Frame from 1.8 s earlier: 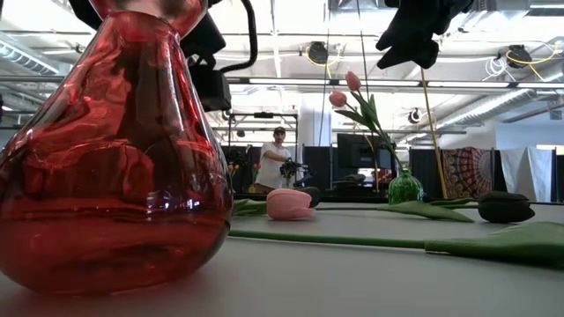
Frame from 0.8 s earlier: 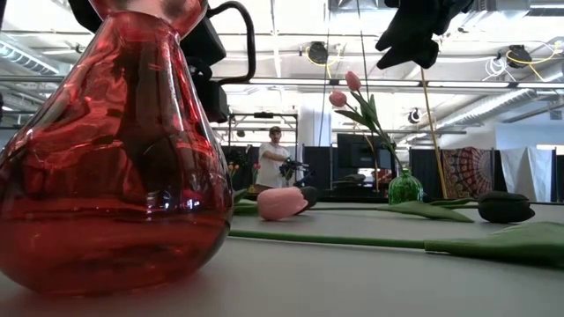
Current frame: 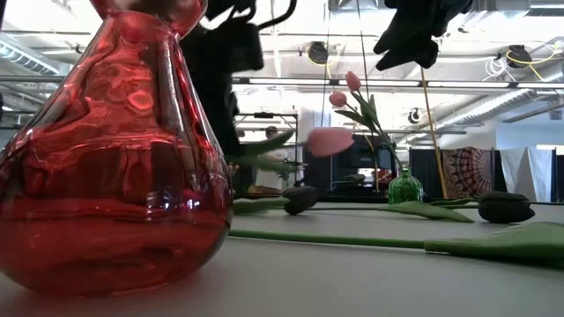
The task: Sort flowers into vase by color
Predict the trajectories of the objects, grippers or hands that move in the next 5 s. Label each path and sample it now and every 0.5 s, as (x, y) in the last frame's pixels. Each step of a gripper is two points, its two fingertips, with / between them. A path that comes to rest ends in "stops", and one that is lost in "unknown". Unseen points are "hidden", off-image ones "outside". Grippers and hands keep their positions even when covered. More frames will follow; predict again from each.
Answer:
pink tulip: (260, 151) (305, 74) (297, 69) (301, 14) (312, 19) (323, 12) (348, 9) (354, 12) (349, 13) (372, 21) (397, 30)
robot's left gripper: (240, 141)/(240, 141) (312, 60)/(312, 60) (310, 56)/(310, 56) outside outside outside outside outside outside outside outside
robot's right gripper: (375, 53)/(377, 68) (375, 53)/(377, 68) (398, 16)/(403, 29) outside outside outside outside outside outside outside outside

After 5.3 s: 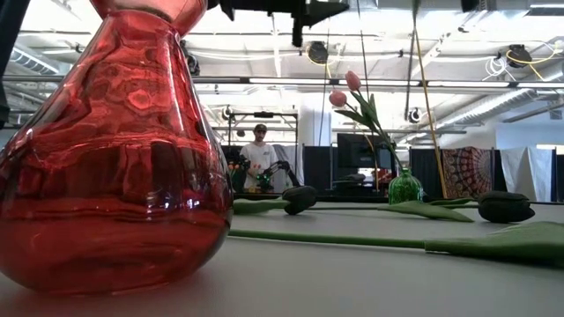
pink tulip: (413, 35) (417, 53) (413, 66) (404, 75) (395, 84) (389, 96) (384, 110) (380, 123) (378, 128) stops
robot's left gripper: outside outside outside outside outside outside outside outside (323, 3)/outside (309, 30)/(313, 20) (258, 76)/(264, 70)
robot's right gripper: outside (406, 24)/(406, 24) (392, 43)/(392, 43) (390, 49)/(390, 49) (384, 60)/(384, 60) (375, 64)/(375, 64) (376, 67)/(378, 68) (380, 76)/(388, 81) (393, 44)/(402, 54) (412, 19)/(416, 37) (418, 25)/(421, 45)

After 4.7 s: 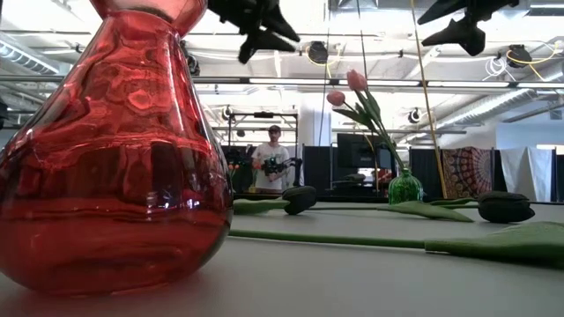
robot's left gripper: (294, 43)/(298, 34) (229, 91)/(234, 86) (172, 84)/(173, 81) (123, 32)/(124, 27) (89, 71)/(87, 67) (96, 109)/(92, 107) (118, 131)/(115, 129) (142, 149)/(138, 148) (142, 168)/(139, 166) (144, 178)/(141, 176) (139, 190)/(136, 189)
robot's right gripper: (417, 24)/(420, 44) (418, 25)/(422, 46) (419, 26)/(422, 46) (419, 27)/(422, 47) (413, 34)/(419, 54) stops

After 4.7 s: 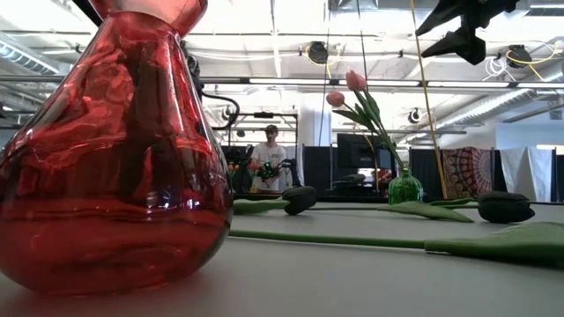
red tulip: hidden hidden hidden hidden (181, 114) (181, 55) hidden hidden (198, 48) (199, 63) (199, 66)
robot's left gripper: (141, 185)/(138, 183) (143, 190)/(140, 189) (140, 190)/(140, 190) (158, 163)/(158, 163) (186, 106)/(187, 106) (197, 32)/(198, 32) outside (203, 3)/(204, 2) (209, 18)/(209, 17) (209, 35)/(210, 34) (210, 36)/(211, 35)
robot's right gripper: (415, 36)/(420, 56) (415, 36)/(420, 56) (415, 38)/(420, 57) (415, 38)/(420, 57) (415, 38)/(420, 57) (415, 38)/(420, 57) (408, 50)/(414, 67) stops

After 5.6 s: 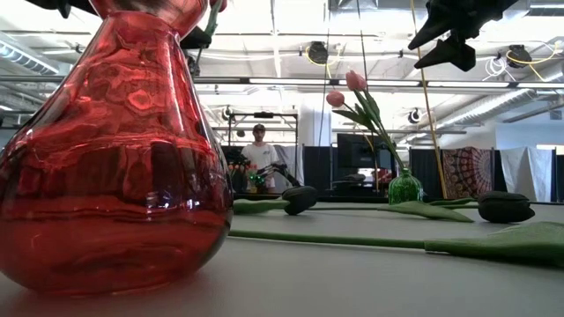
red tulip: (200, 65) (198, 106) stops
robot's left gripper: (210, 36)/(212, 32) (210, 38)/(214, 30) (199, 45)/(203, 36) (186, 32)/(191, 24) outside outside outside outside outside outside outside
robot's right gripper: (408, 50)/(414, 67) (408, 50)/(413, 67) (408, 50)/(413, 67) (408, 50)/(413, 67) (408, 48)/(413, 66) (408, 43)/(413, 63) (409, 41)/(413, 61) (394, 43)/(402, 64) (350, 53)/(360, 75) (309, 92)/(327, 109) (275, 112)/(294, 121)

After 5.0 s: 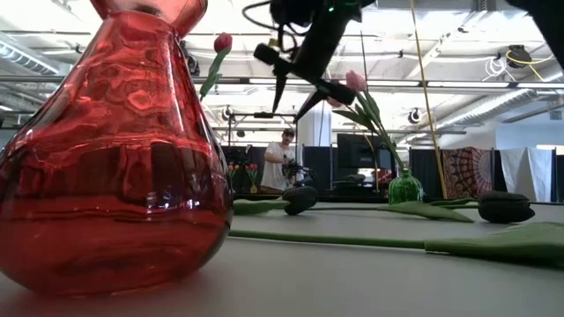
robot's right gripper: (275, 112)/(294, 121) (282, 137)/(300, 144) (281, 154)/(298, 160) (269, 178)/(286, 185) (267, 190)/(285, 196) (266, 194)/(283, 201) (268, 195)/(279, 199) (271, 197)/(272, 197) (263, 193)/(265, 194) (258, 192)/(269, 196) (249, 200)/(259, 205)

